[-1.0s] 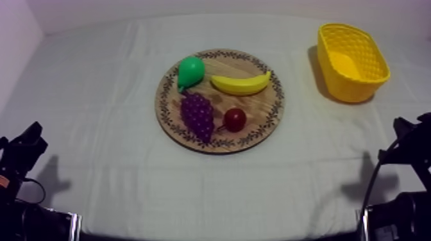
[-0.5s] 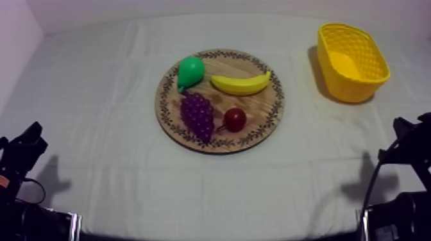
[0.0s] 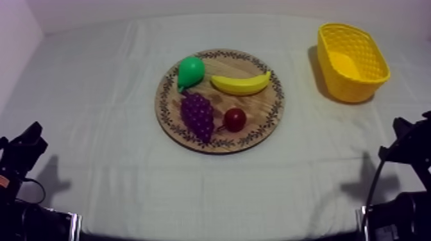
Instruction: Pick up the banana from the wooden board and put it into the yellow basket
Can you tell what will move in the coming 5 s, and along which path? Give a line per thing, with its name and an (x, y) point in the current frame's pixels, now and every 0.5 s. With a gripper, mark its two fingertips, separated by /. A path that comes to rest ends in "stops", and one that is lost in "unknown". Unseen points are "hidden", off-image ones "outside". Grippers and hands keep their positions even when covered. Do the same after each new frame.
robot's right gripper: (396, 122)/(396, 122) (397, 121)/(397, 121) (403, 78)/(403, 78) (380, 8)/(380, 8) outside (271, 34)/(271, 33) (270, 67)/(266, 35) (267, 80)/(262, 44) (256, 87)/(253, 56) (248, 96)/(246, 68) (242, 101)/(241, 75)

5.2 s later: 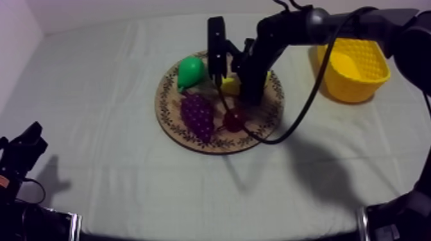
yellow toy banana: (240, 84) (263, 60) (285, 36) (307, 12) (347, 33) (359, 48) (352, 62) (349, 68) stops
robot's right gripper: (241, 98)/(241, 75) (240, 93)/(240, 79) (253, 49)/(256, 36) (302, 20)/(308, 10) (351, 38)/(358, 30) (349, 58)/(357, 51) (348, 59)/(357, 51) (357, 52)/(363, 49) (378, 47)/(379, 47) (386, 90)/(387, 90) (393, 124)/(394, 124)

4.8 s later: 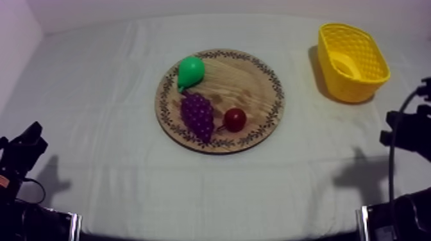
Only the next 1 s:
robot's right gripper: (389, 118)/(389, 118) (391, 127)/(392, 127) (392, 122)/(392, 121)

